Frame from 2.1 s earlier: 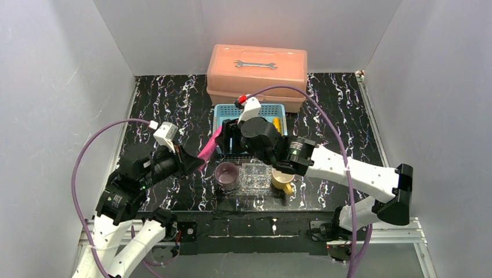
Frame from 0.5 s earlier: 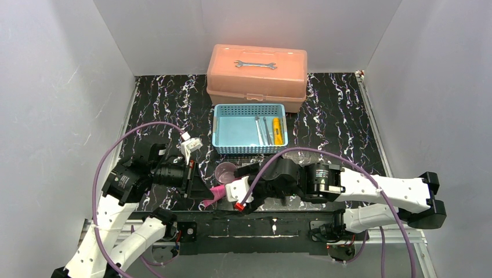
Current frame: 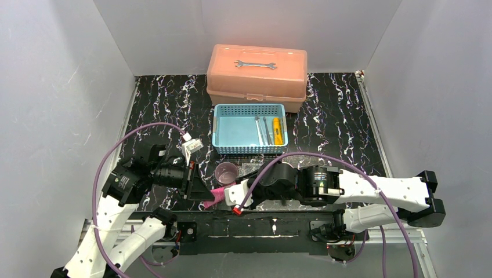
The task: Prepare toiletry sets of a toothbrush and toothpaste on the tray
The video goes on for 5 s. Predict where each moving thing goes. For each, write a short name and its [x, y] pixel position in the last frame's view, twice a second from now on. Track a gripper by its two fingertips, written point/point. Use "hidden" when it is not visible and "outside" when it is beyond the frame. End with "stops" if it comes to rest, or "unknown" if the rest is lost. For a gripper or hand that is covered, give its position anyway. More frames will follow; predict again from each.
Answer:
pink toothpaste tube: [221, 194] [223, 193] [221, 186] [219, 182] [218, 180] [218, 179] [218, 179] [219, 181] [222, 182] [222, 179] [228, 177]
robot's left gripper: [215, 197]/[215, 197] [214, 193]/[217, 199] [210, 185]/[217, 193] [202, 175]/[211, 186] [204, 173]/[210, 179] [206, 174]/[208, 176] [207, 173]/[208, 174] [209, 173]/[209, 173] [211, 174]/[211, 174] [211, 167]/[211, 167] [227, 168]/[227, 168]
robot's right gripper: [240, 189]/[238, 179] [244, 190]/[242, 180] [239, 190]/[240, 180] [232, 191]/[235, 181] [226, 191]/[230, 182] [226, 190]/[231, 181] [227, 192]/[232, 183] [228, 192]/[232, 183] [229, 195]/[238, 178] [244, 181]/[258, 164] [263, 156]/[280, 147]

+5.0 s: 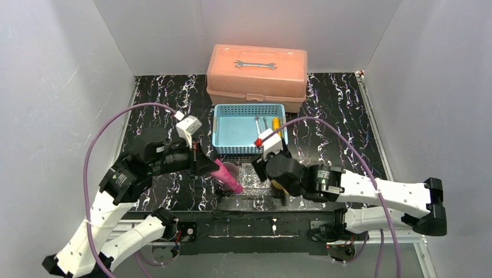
pink toothpaste tube: [228, 177] [241, 174] [251, 163] hidden hidden hidden hidden [247, 170] stops
robot's left gripper: [220, 165]/[220, 165] [244, 169]/[244, 169] [255, 158]/[255, 158] [259, 157]/[259, 157] [259, 159]/[259, 159] [256, 162]/[256, 162] [251, 163]/[251, 163] [251, 164]/[251, 164] [250, 165]/[250, 165] [247, 161]/[254, 167] [239, 154]/[253, 165]
robot's right gripper: [256, 163]/[272, 151] [274, 152]/[293, 147] [282, 157]/[301, 154] [280, 159]/[298, 156] [279, 159]/[297, 156] [278, 161]/[296, 158] [277, 161]/[295, 158] [277, 162]/[296, 159] [277, 162]/[295, 159] [275, 160]/[295, 155] [270, 145]/[291, 140]

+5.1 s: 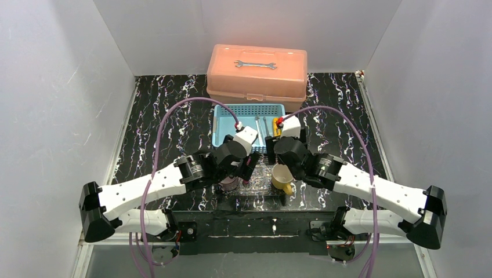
yellow toothpaste tube: [278, 131] hidden [278, 131] [278, 131] [278, 131] [277, 132] [275, 132] [274, 131] [272, 123] [267, 127] [262, 136]
robot's left gripper: [240, 155]/[254, 165] [229, 151]/[246, 164] [215, 153]/[236, 167] [206, 160]/[226, 175] [203, 164]/[222, 179] [201, 165]/[221, 180] [201, 166]/[221, 180] [202, 166]/[221, 181] [201, 166]/[221, 181] [202, 166]/[221, 181] [208, 165]/[228, 179]
robot's right gripper: [270, 148]/[291, 142] [266, 136]/[284, 132] [268, 131]/[282, 128] [263, 130]/[276, 126] [268, 129]/[280, 125] [269, 130]/[280, 127] [271, 132]/[280, 129] [274, 131]/[278, 130] [270, 122]/[274, 121] [266, 113]/[270, 112] [257, 123]/[261, 120]

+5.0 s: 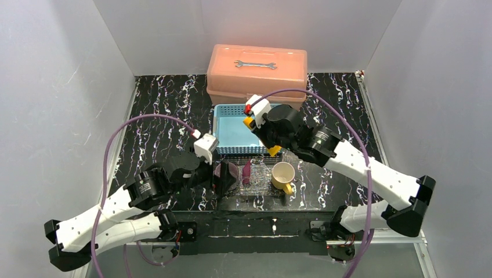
yellow toothpaste tube: [262, 137] [260, 154] [257, 168] [252, 172] [251, 173] hidden hidden [241, 168] [238, 162] [238, 155] [238, 151]
robot's left gripper: [217, 166]/[236, 179] [228, 159]/[242, 165] [233, 160]/[243, 159] [234, 163]/[241, 161] [234, 166]/[239, 164] [236, 168]/[238, 167] [230, 168]/[232, 168] [222, 163]/[225, 163] [220, 160]/[222, 159] [221, 155]/[222, 154] [220, 153]/[221, 152]
robot's right gripper: [256, 133]/[259, 130] [253, 153]/[255, 149] [252, 167]/[253, 162] [247, 172]/[249, 168] [245, 171]/[247, 167] [244, 173]/[246, 168] [245, 171]/[251, 158] [251, 143]/[262, 135] [259, 140]/[270, 136] [262, 145]/[268, 143] [258, 148]/[260, 145]

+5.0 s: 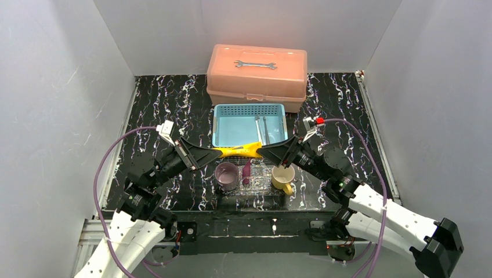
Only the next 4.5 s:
yellow toothpaste tube: [238, 151] [239, 150] [240, 150] [241, 151] [243, 153] [246, 152] [257, 152] [273, 154] [272, 163] [267, 164]
robot's left gripper: [220, 153]/[221, 152] [220, 152]/[221, 152] [222, 153]/[222, 152] [222, 153]/[223, 153] [225, 156]/[226, 156] [218, 159]/[224, 161] [206, 163]/[218, 166] [197, 165]/[212, 170] [195, 169]/[211, 174] [194, 172]/[211, 177]
robot's right gripper: [258, 148]/[261, 146] [254, 149]/[255, 147] [254, 148]/[254, 147] [254, 147]/[254, 147] [255, 150]/[255, 150] [261, 147]/[261, 147] [269, 143]/[269, 143] [281, 148]/[281, 148] [272, 160]/[273, 160] [266, 160]/[266, 160]

